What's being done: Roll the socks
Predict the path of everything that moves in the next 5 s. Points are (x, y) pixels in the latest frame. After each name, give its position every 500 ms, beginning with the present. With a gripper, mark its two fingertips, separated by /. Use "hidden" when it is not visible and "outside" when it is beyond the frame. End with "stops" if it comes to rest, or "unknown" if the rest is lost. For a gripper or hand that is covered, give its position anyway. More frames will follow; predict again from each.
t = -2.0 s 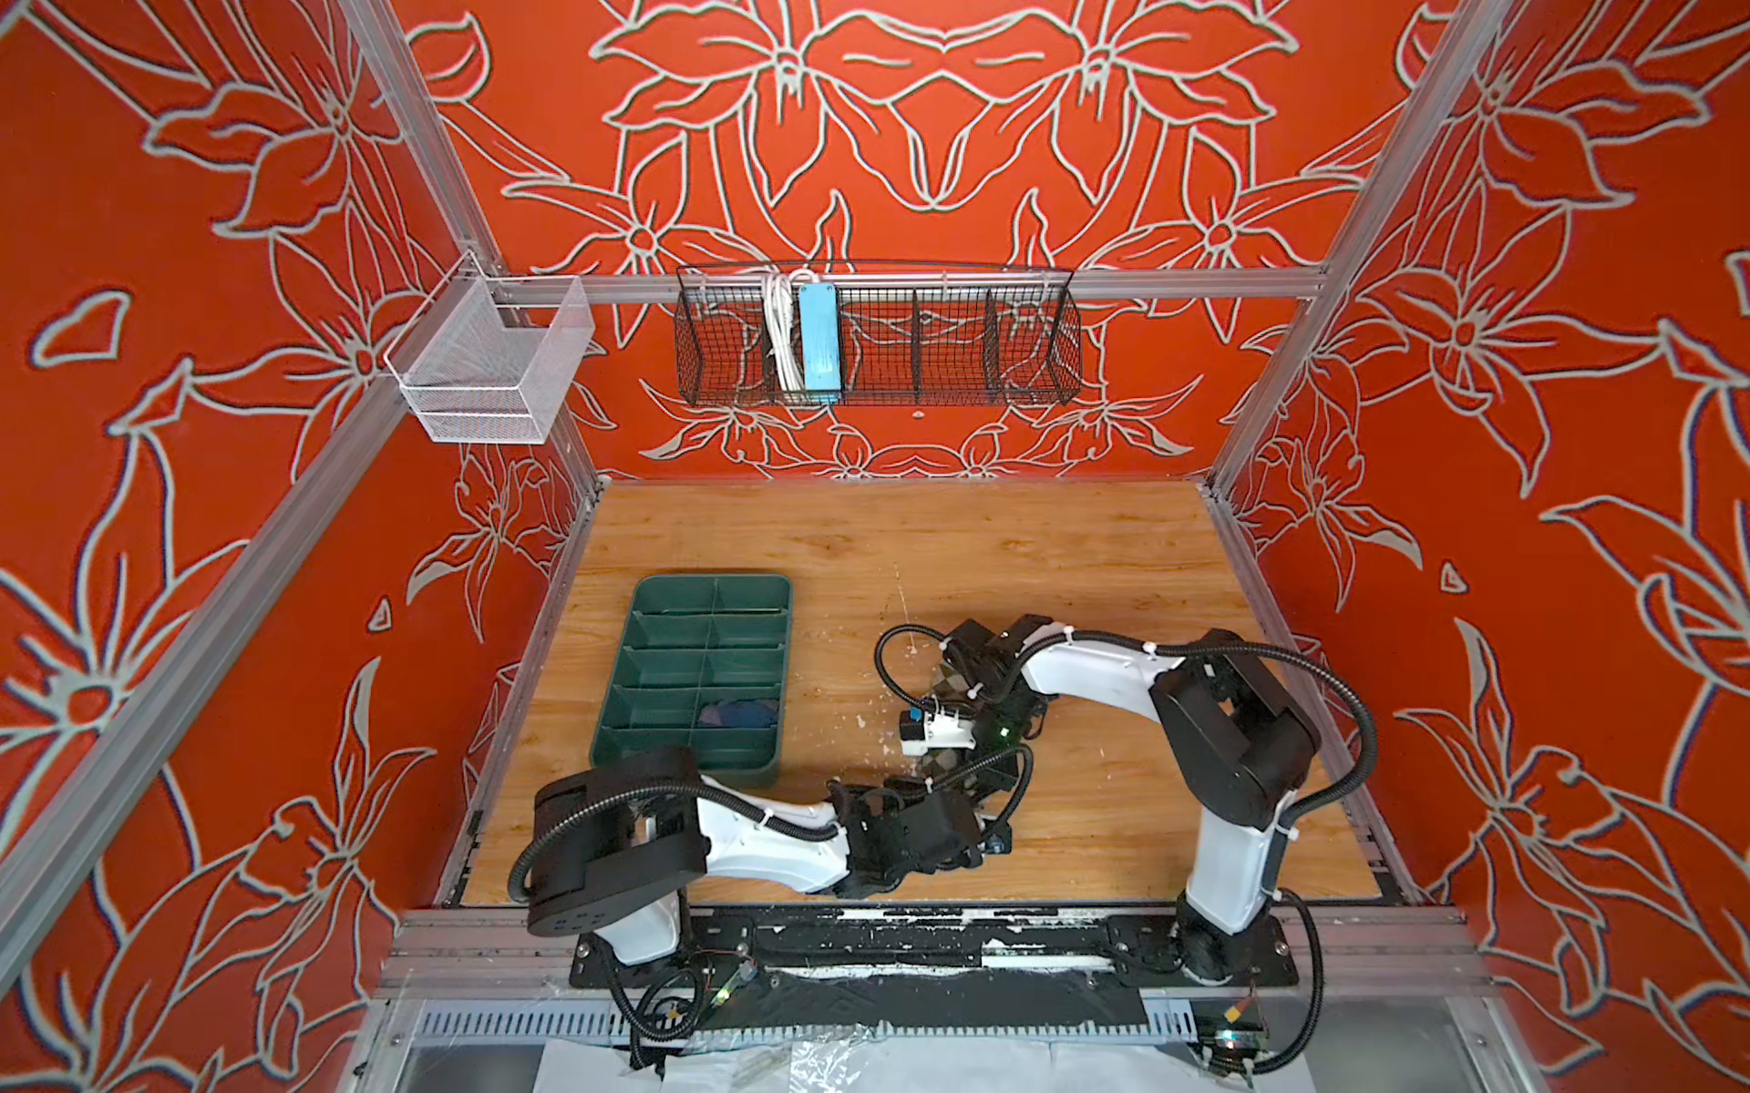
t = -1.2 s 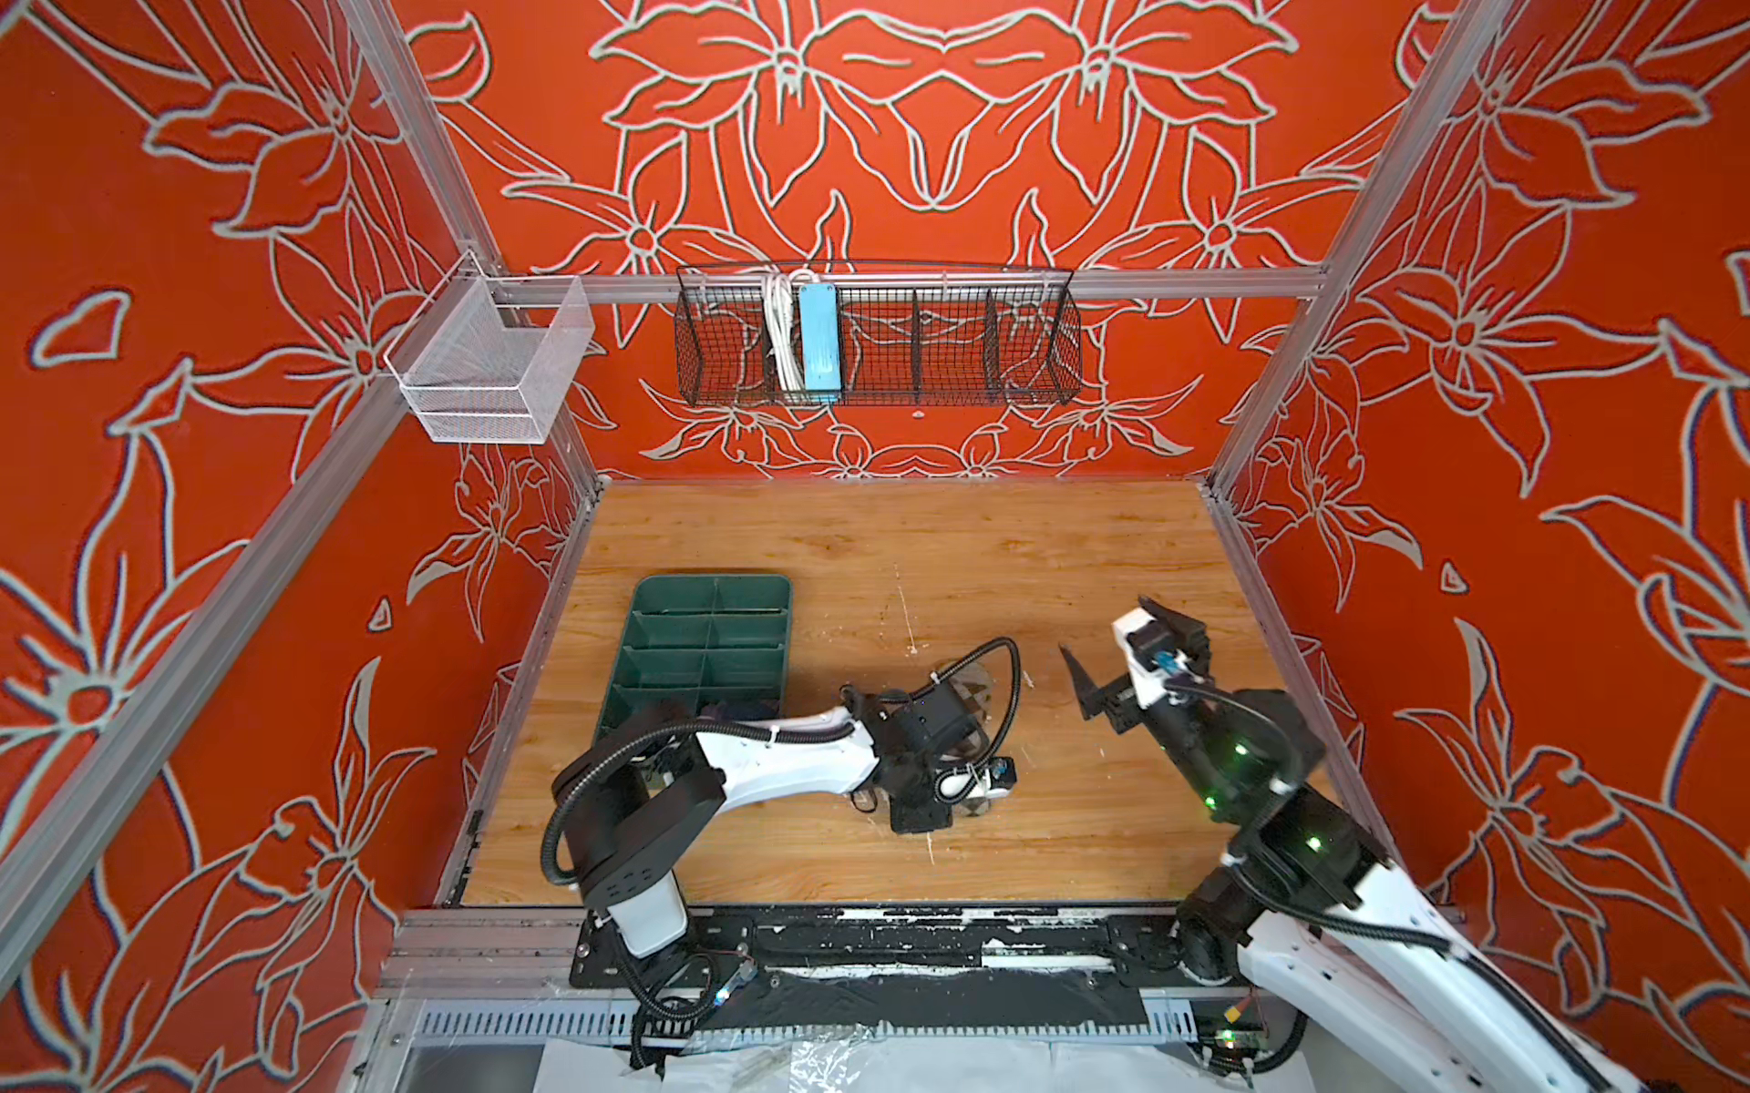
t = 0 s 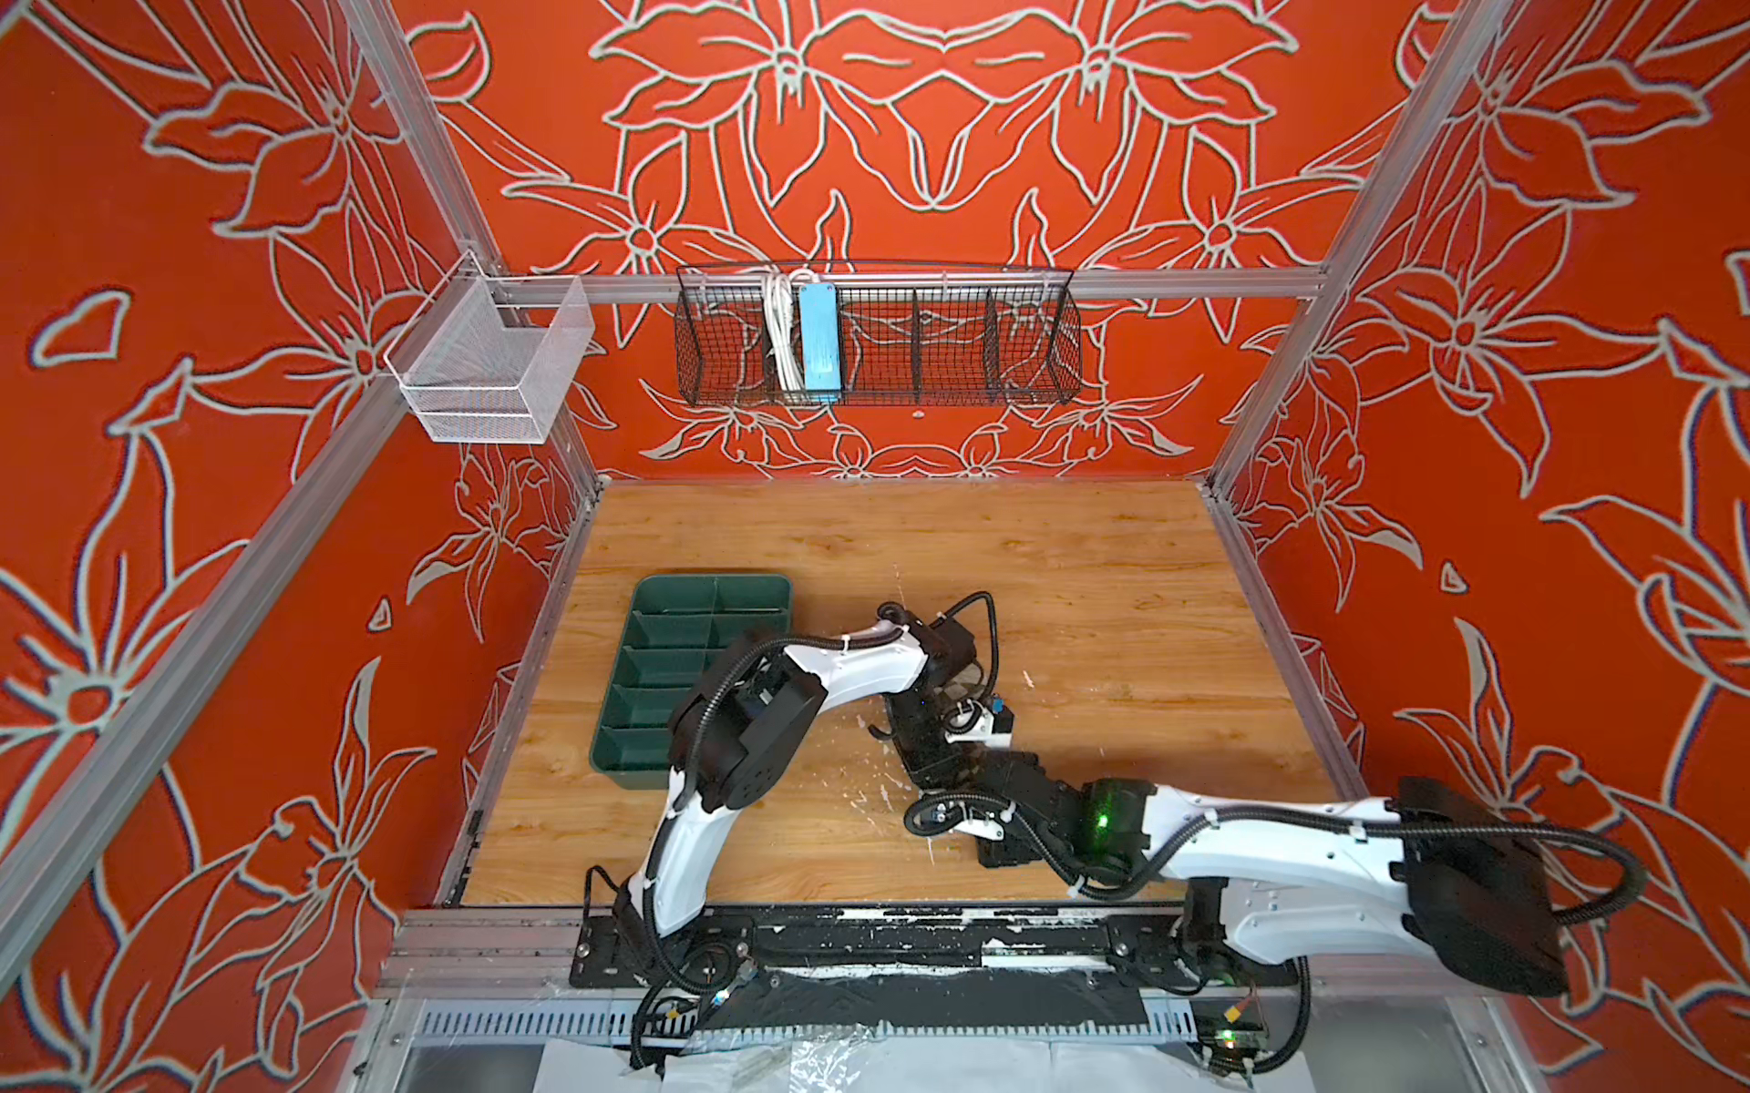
robot's left gripper: (945, 801)/(946, 803) (938, 793)/(942, 801) (881, 690)/(894, 715) (792, 698)/(811, 733) (897, 817)/(887, 854) (928, 794)/(926, 822) (935, 795)/(935, 803) (944, 805)/(944, 813) (954, 798)/(956, 804) (953, 797)/(956, 804) (936, 780)/(943, 797)
robot's right gripper: (977, 825)/(979, 762) (970, 800)/(970, 795) (970, 814)/(970, 808) (957, 824)/(958, 816) (952, 815)/(954, 809) (951, 817)/(954, 808) (960, 784)/(968, 761) (1051, 666)/(1085, 640) (1015, 814)/(1015, 758) (980, 819)/(978, 778) (973, 808)/(972, 798)

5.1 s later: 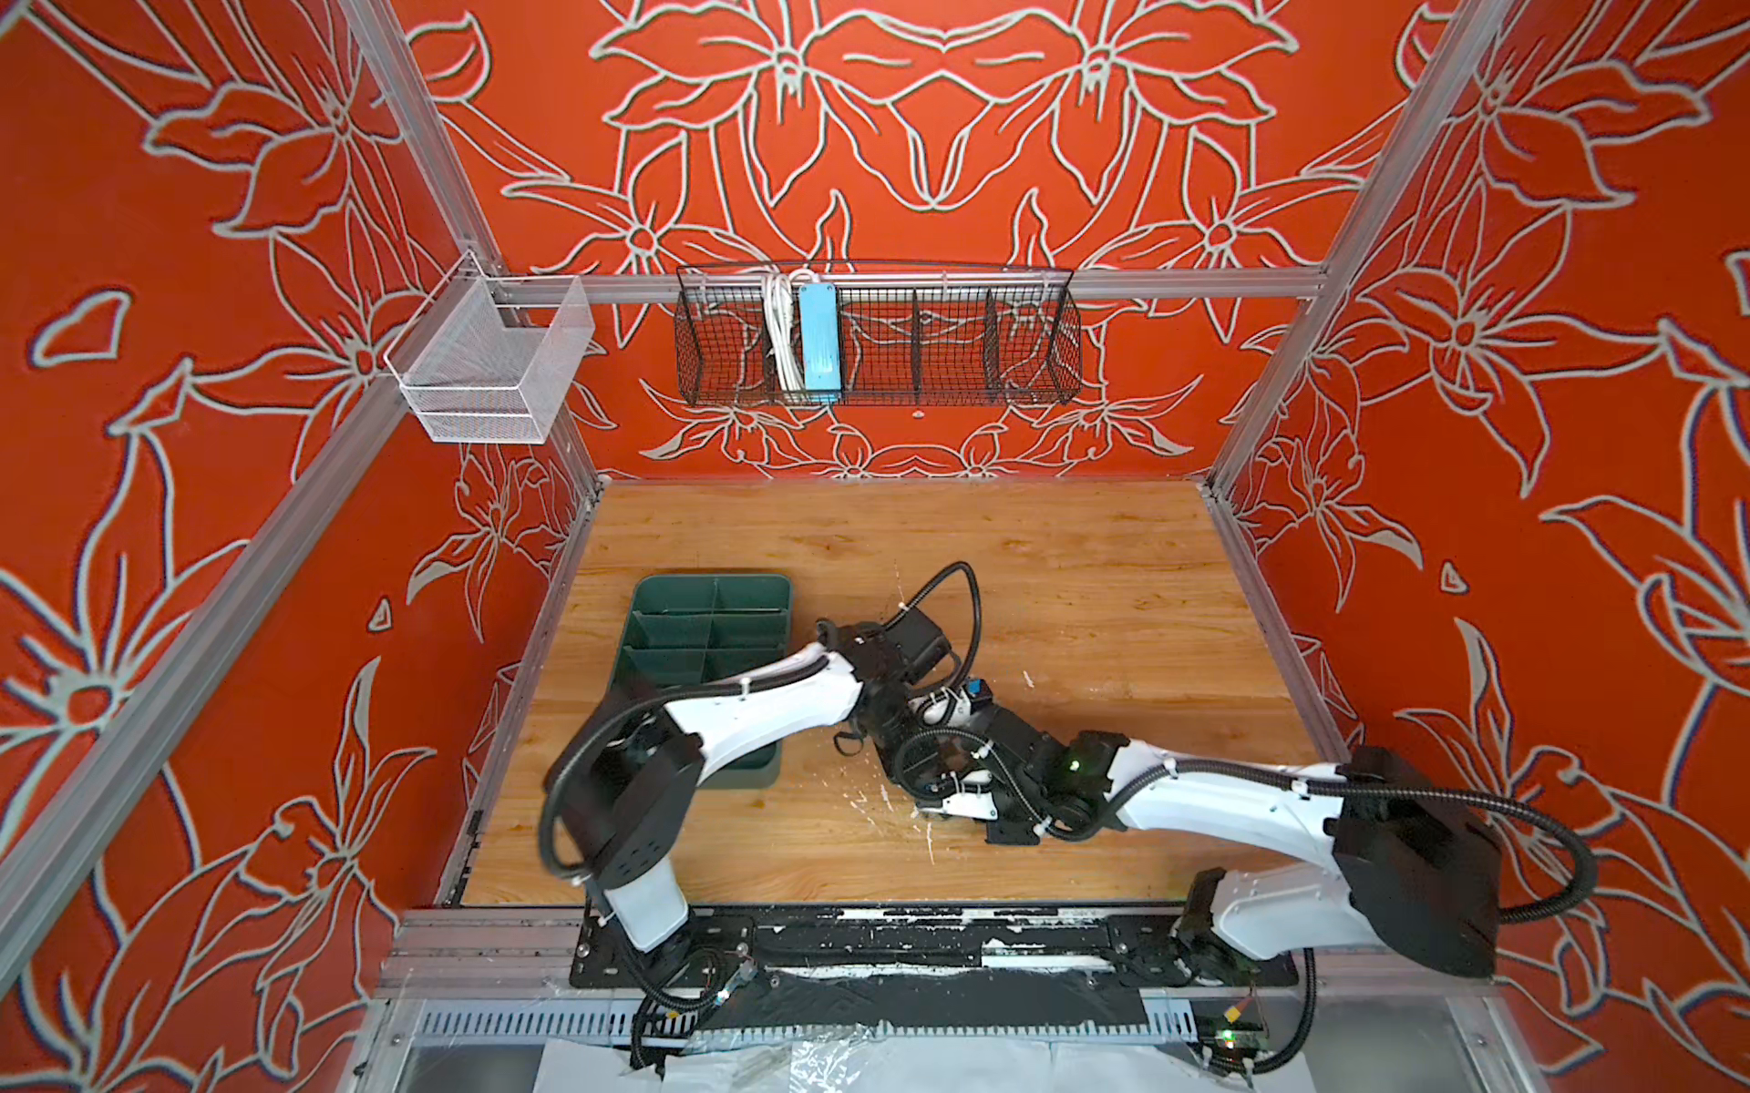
brown argyle sock: (946, 768) (946, 773) (951, 768) hidden hidden (984, 765) (984, 764) (982, 760) (970, 753) (960, 754) (946, 765)
robot's left gripper: (927, 764)/(936, 784) (826, 687)/(849, 710) (931, 776)/(926, 820) (955, 765)/(950, 799) (964, 771)/(964, 781) (974, 779)/(974, 789) (976, 775)/(980, 782) (976, 775)/(980, 781) (968, 766)/(973, 772) (956, 753)/(966, 767) (940, 706)/(961, 733)
robot's right gripper: (973, 810)/(973, 800) (972, 807)/(972, 799) (972, 801)/(973, 795) (971, 802)/(973, 794) (990, 773)/(999, 745) (1073, 651)/(1121, 622) (1081, 685)/(1118, 635) (1019, 818)/(1018, 759) (999, 788)/(1002, 753) (988, 776)/(988, 766) (978, 786)/(978, 776)

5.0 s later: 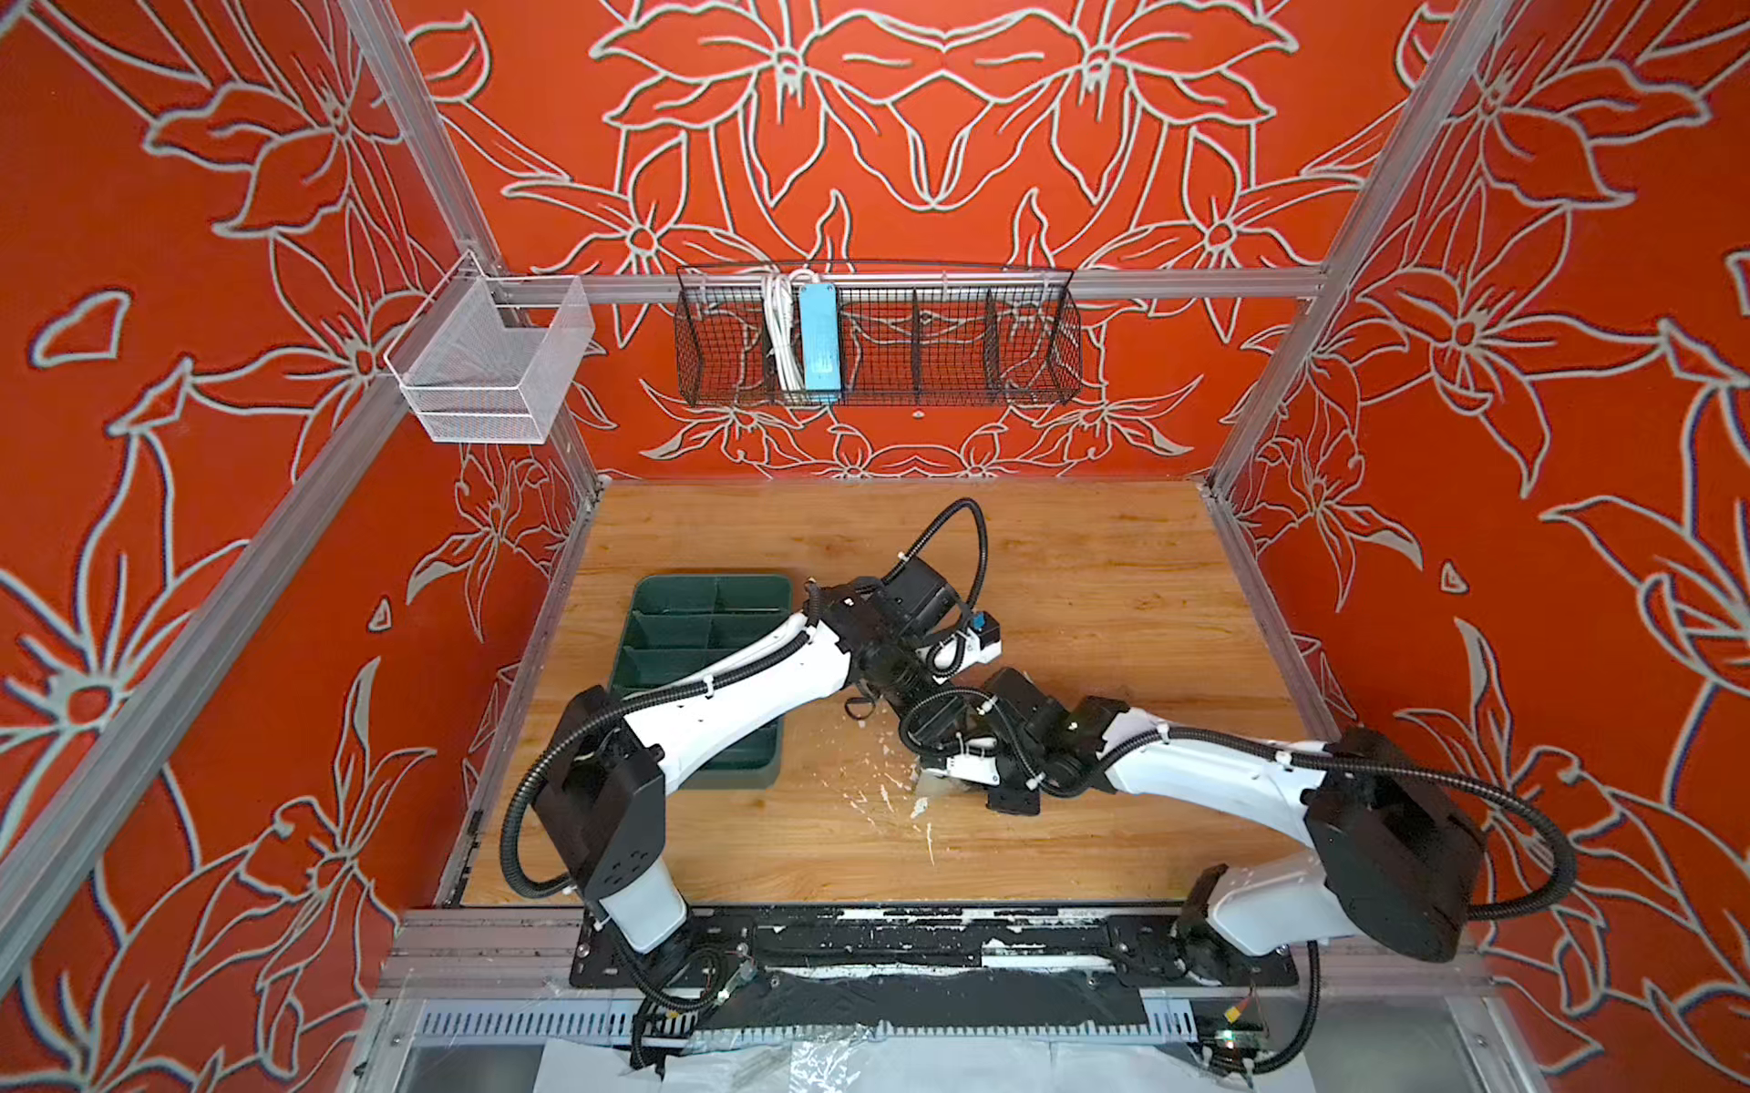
robot's left gripper: (940, 706)/(961, 733) (977, 722)/(992, 735) (968, 728)/(980, 736) (936, 708)/(948, 713) (953, 663)/(969, 672) (823, 509)/(871, 538) (919, 724)/(917, 787) (942, 758)/(941, 794) (942, 764)/(942, 779) (927, 756)/(928, 769) (922, 745)/(926, 753)
robot's right gripper: (978, 786)/(978, 776) (979, 787)/(979, 776) (984, 780)/(984, 770) (967, 787)/(968, 777) (961, 793)/(961, 783) (962, 792)/(962, 783) (959, 787)/(960, 779) (958, 791)/(959, 785) (964, 785)/(965, 777) (1027, 726)/(1042, 693) (1054, 711)/(1072, 668)

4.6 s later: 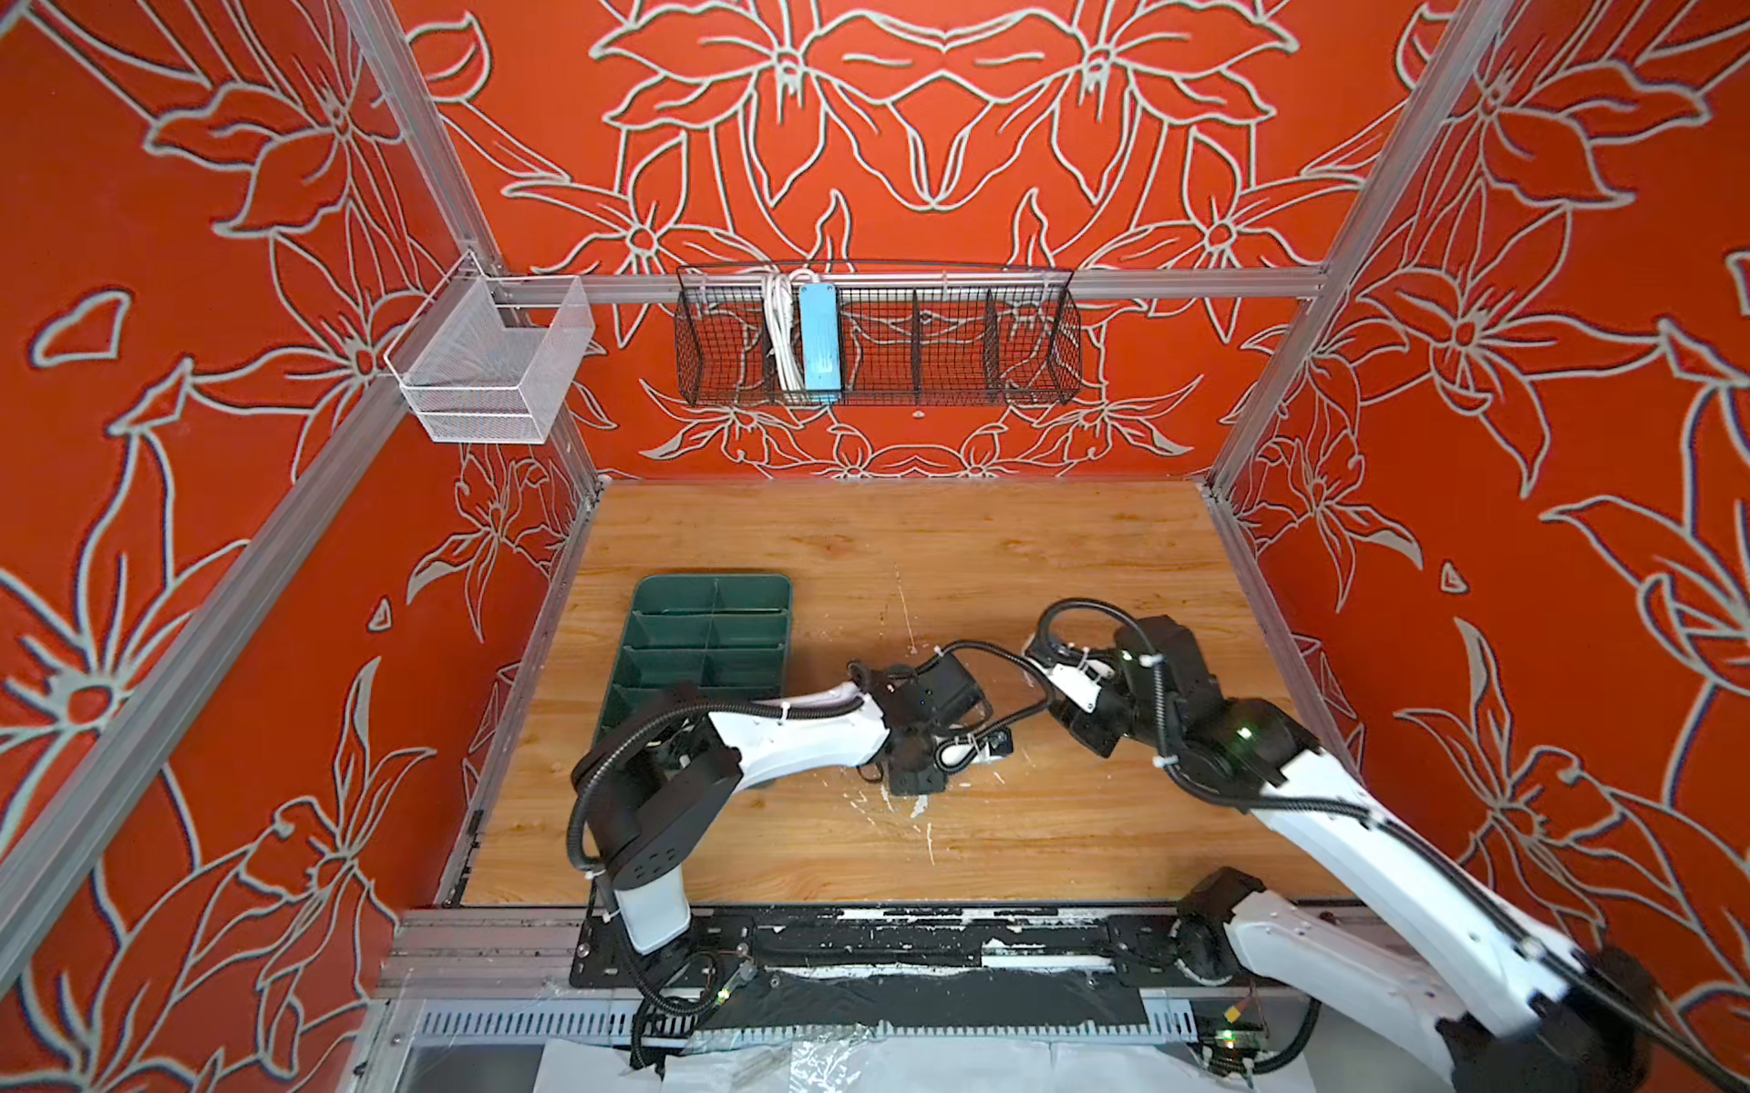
brown argyle sock: hidden hidden hidden (915, 745) (917, 739) (928, 759) (938, 777) (938, 765) (941, 762) hidden (957, 781)
robot's left gripper: (928, 756)/(929, 769) (920, 741)/(924, 749) (917, 741)/(923, 748) (911, 738)/(917, 746) (906, 699)/(929, 742) (822, 615)/(875, 666) (872, 726)/(894, 811) (932, 763)/(930, 815) (940, 781)/(940, 790) stops
robot's right gripper: (1042, 700)/(1060, 669) (1029, 734)/(1040, 688) (955, 784)/(952, 739) (925, 748)/(924, 733) (939, 757)/(939, 750) (971, 786)/(970, 779) (966, 792)/(966, 786) (961, 796)/(962, 791) (981, 787)/(983, 773) (1064, 687)/(1114, 644) (1041, 771)/(1050, 713)

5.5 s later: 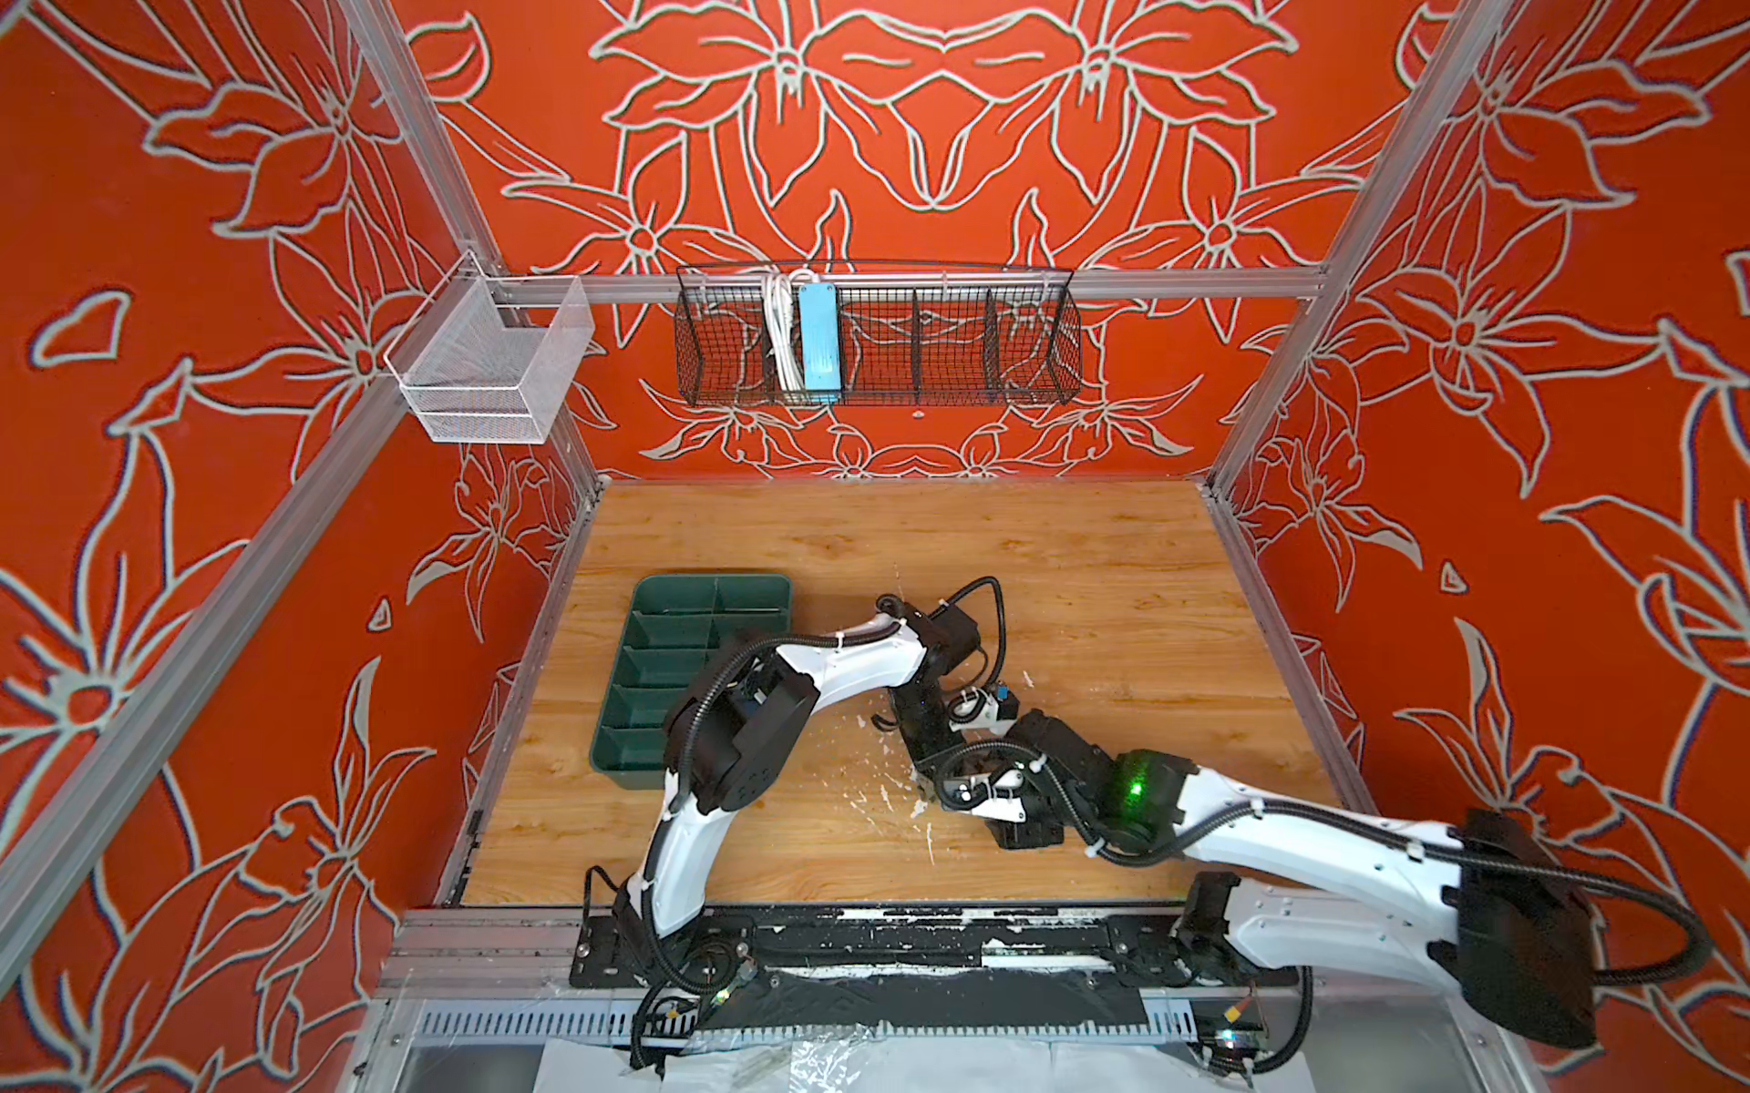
brown argyle sock: (954, 781) (943, 781) (941, 781) (946, 783) (937, 762) (838, 639) (741, 615) (738, 626) (768, 639) (898, 642) (973, 635)
green divided tray: (697, 678) (697, 678) (697, 678) (697, 678) (697, 678) (697, 678) (697, 678) (706, 679) (722, 680) (852, 678) (938, 674)
dark blue rolled sock: hidden hidden hidden hidden hidden (736, 716) (736, 716) (744, 718) (757, 721) (883, 724) (965, 717)
robot's left gripper: (948, 785)/(952, 792) (945, 782)/(949, 789) (921, 762)/(931, 793) (900, 705)/(928, 767) (763, 593)/(837, 631) (586, 663)/(683, 667) (576, 684)/(671, 687) (576, 687)/(671, 692) (585, 685)/(679, 693) (622, 669)/(712, 686) (654, 654)/(740, 677)
robot's right gripper: (987, 820)/(984, 764) (963, 785)/(962, 767) (949, 789)/(947, 776) (973, 802)/(972, 787) (980, 791)/(981, 777) (853, 644)/(859, 631) (740, 625)/(745, 614) (752, 619)/(756, 607) (790, 645)/(790, 632) (919, 663)/(920, 652) (1019, 648)/(1021, 638)

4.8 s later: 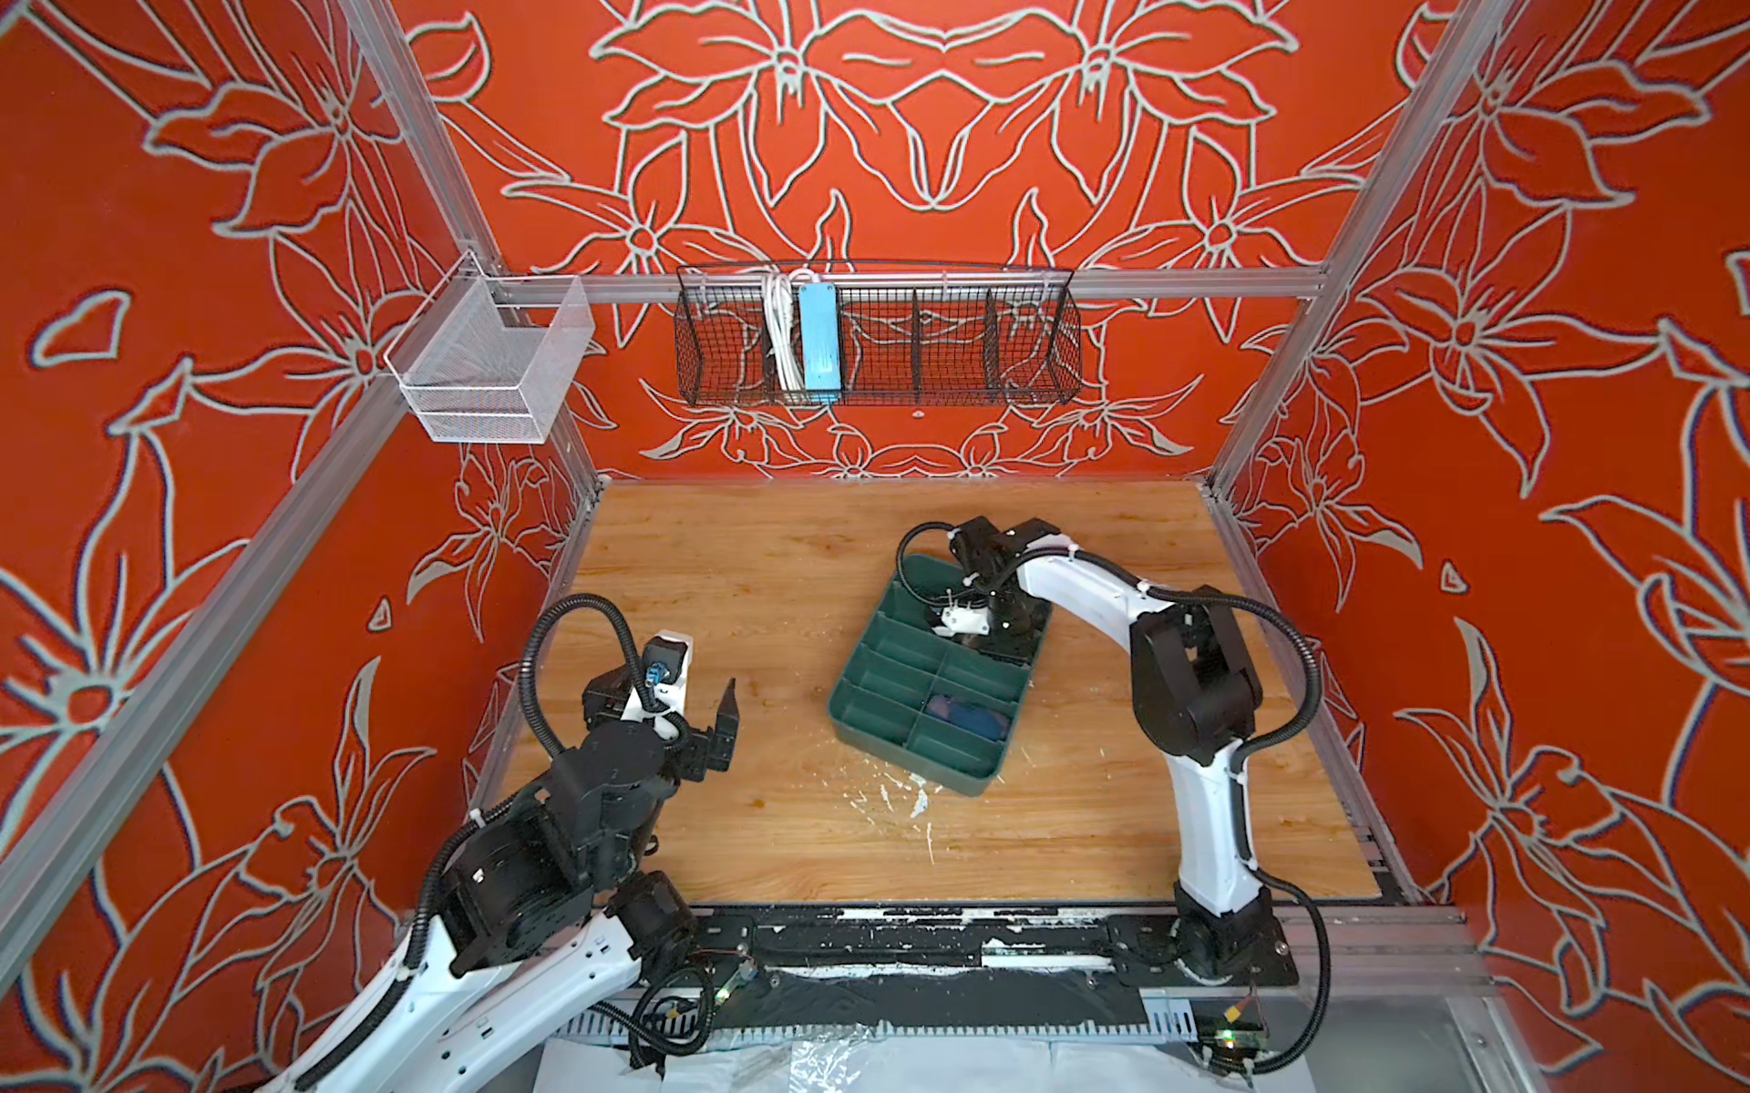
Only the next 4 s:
robot's left gripper: (644, 659)/(732, 680) (662, 650)/(749, 672) (713, 638)/(793, 666) (707, 621)/(788, 651) (699, 573)/(778, 589) (634, 665)/(702, 646) (672, 654)/(736, 648) stops
robot's right gripper: (1007, 660)/(1009, 650) (972, 633)/(971, 622) (963, 657)/(958, 632) (967, 656)/(960, 624) (997, 558)/(1015, 519) (1151, 634)/(1203, 636) (1125, 656)/(1171, 657) (1099, 641)/(1163, 638) (1097, 641)/(1162, 637)

